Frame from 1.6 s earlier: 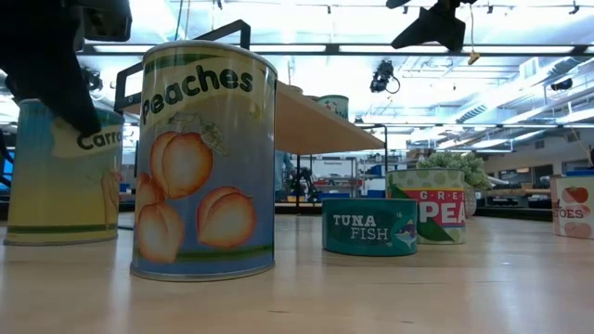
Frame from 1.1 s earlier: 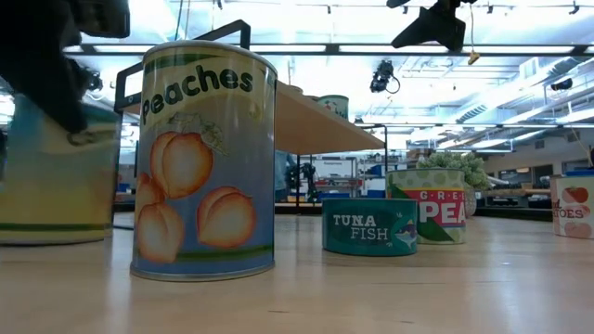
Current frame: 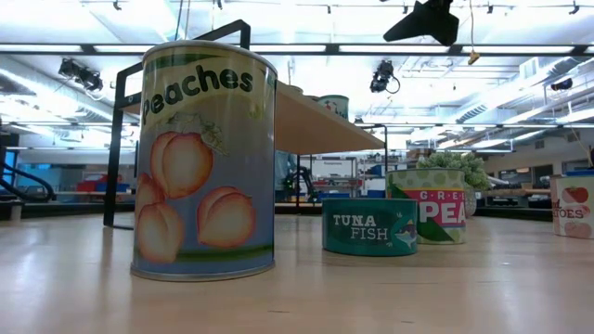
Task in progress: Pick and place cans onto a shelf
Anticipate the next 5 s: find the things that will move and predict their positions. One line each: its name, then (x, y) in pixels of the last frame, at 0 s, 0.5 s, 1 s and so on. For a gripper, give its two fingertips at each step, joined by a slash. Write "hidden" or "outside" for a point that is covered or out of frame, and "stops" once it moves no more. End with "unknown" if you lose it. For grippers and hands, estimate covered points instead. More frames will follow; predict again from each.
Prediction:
carrots can: hidden hidden (247, 49) (249, 73) hidden hidden hidden hidden hidden hidden hidden
robot's left gripper: outside (241, 13)/outside (255, 51)/(256, 25) (261, 65)/(258, 46) (260, 89)/(254, 78) (265, 92)/(260, 81) (267, 89)/(264, 80) (273, 67)/(270, 58) (254, 36)/(247, 12) (241, 2)/outside outside
robot's right gripper: (379, 2)/(385, 39) (374, 12)/(382, 46) (366, 34)/(377, 62) (364, 37)/(376, 64) (362, 32)/(373, 61) (359, 28)/(370, 57) (358, 25)/(369, 55) (358, 25)/(369, 55) (388, 27)/(389, 59) (408, 41)/(399, 70) (438, 50)/(422, 85)

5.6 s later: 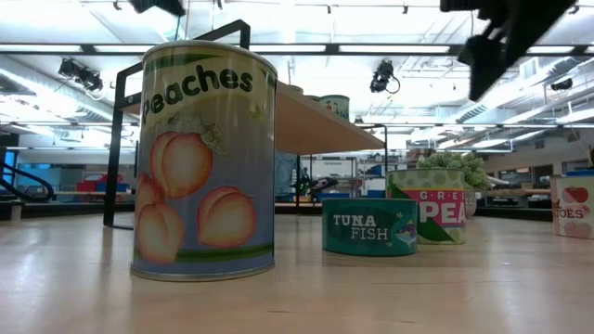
peaches can: (205, 161) (205, 161) (205, 161) (205, 161) (205, 161) (205, 161) (187, 160) (148, 158) stops
robot's left gripper: (183, 14)/outside (130, 49)/(123, 26) (107, 46)/(99, 22) (65, 45)/outside (41, 91)/outside (63, 165)/outside (110, 146)/(82, 80) (98, 136)/(39, 47) (63, 219)/outside (73, 217)/outside (93, 210)/outside
robot's right gripper: (503, 69)/(473, 102) (571, 123)/(535, 143) (582, 141)/(546, 158) (503, 91)/(466, 129) (436, 65)/(401, 118) (336, 79)/(327, 137) (272, 106)/(308, 157) (251, 88)/(289, 149) (272, 106)/(299, 157) (342, 114)/(339, 166) (343, 119)/(337, 168)

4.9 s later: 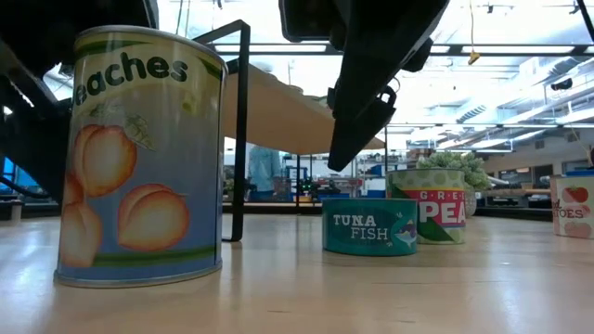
peaches can: (143, 158) (159, 155) (164, 116) (166, 67) (171, 29) (179, 10) (206, 23) (221, 49) (221, 69) (221, 75) (221, 77)
robot's left gripper: (81, 216)/outside (176, 169)/(122, 102) (215, 148)/(169, 77) (234, 130)/(211, 58) outside outside (222, 21)/outside (218, 52)/(242, 33) (217, 77)/(243, 65) (220, 85)/(245, 77) (218, 96)/(246, 84)
robot's right gripper: (344, 119)/(337, 168) (326, 99)/(324, 157) (342, 113)/(335, 161) (354, 82)/(350, 123) (369, 59)/(368, 89) (364, 66)/(372, 81) (382, 54)/(397, 66) (382, 52)/(398, 63) (381, 51)/(397, 63) (378, 48)/(394, 61) (372, 43)/(389, 59)

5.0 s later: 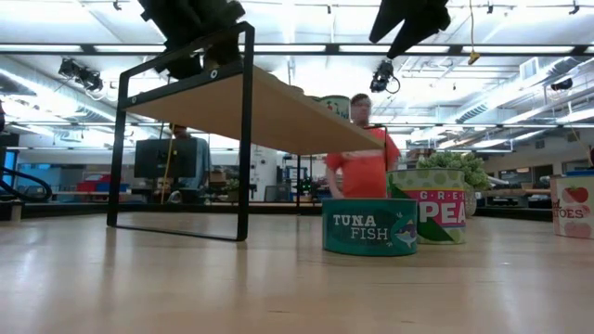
robot's left gripper: (218, 96)/(246, 84) (222, 91)/(248, 74) (224, 87)/(242, 78) (228, 86)/(241, 83) (230, 78)/(245, 72) (227, 68)/(243, 61) (237, 56)/(256, 42) (190, 49)/(209, 39) (167, 84)/(181, 75) (190, 87)/(206, 73) (192, 69)/(206, 53)
robot's right gripper: (372, 43)/(389, 59) (371, 42)/(388, 58) (371, 41)/(388, 58) (370, 40)/(387, 58) (371, 39)/(387, 58) (368, 36)/(384, 55) (367, 36)/(384, 55) (367, 36)/(383, 55) (367, 36)/(383, 55) (366, 35)/(382, 55) (404, 43)/(405, 71)

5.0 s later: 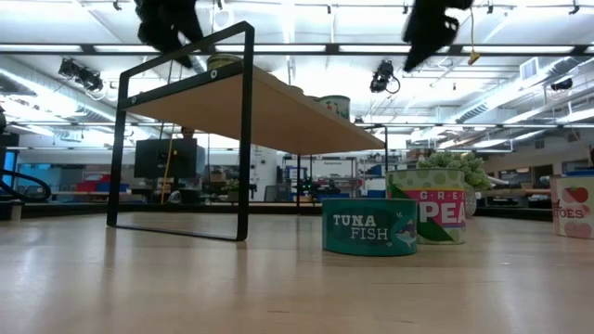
tomatoes can: (579, 207) (579, 207) (579, 207) (580, 207) (563, 196) (473, 143) (383, 91) (331, 95) (328, 105) (325, 109) (321, 110)
robot's left gripper: (192, 69)/(206, 53) (197, 54)/(210, 33) (197, 55)/(210, 34) (192, 58)/(204, 38) (193, 57)/(204, 39) (201, 57)/(216, 38) (202, 59)/(218, 38) (198, 54)/(212, 31) (200, 48)/(209, 19) stops
robot's right gripper: (404, 43)/(405, 71) (515, 123)/(508, 145) (562, 175)/(554, 185) (584, 194)/(576, 206) outside (461, 130)/(469, 144) (372, 80)/(383, 96) (317, 95)/(332, 105) (314, 108)/(330, 117) (311, 107)/(326, 117) (306, 105)/(323, 116)

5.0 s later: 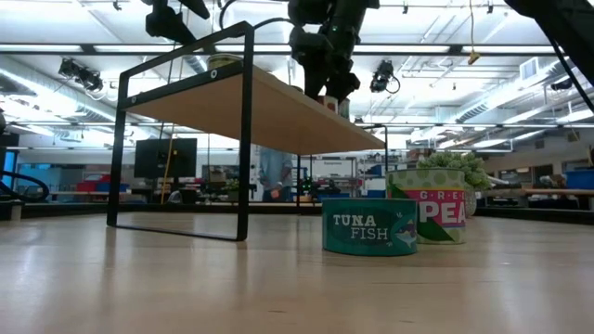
tomatoes can: (321, 110) (320, 110) (320, 110) (316, 111) (311, 111) (306, 111) stops
green peas can: (426, 206) (426, 206) (426, 206) (426, 206) (426, 206) (426, 206) (426, 206) (426, 206) (424, 203) (419, 195) (407, 170)
robot's left gripper: (200, 48)/(209, 19) (199, 49)/(207, 20) (192, 54)/(199, 27) (180, 54)/(186, 24) (178, 52)/(183, 21) (179, 52)/(183, 21) (178, 53)/(182, 22) (178, 53)/(182, 22) stops
robot's right gripper: (306, 105)/(323, 116) (307, 101)/(322, 108) (304, 81)/(311, 82) (319, 49)/(323, 59) (319, 92)/(336, 102) (297, 100)/(317, 111) (333, 53)/(337, 75) (395, 90)/(378, 122) (420, 160)/(383, 178) (429, 204)/(392, 201) (414, 171)/(390, 174)

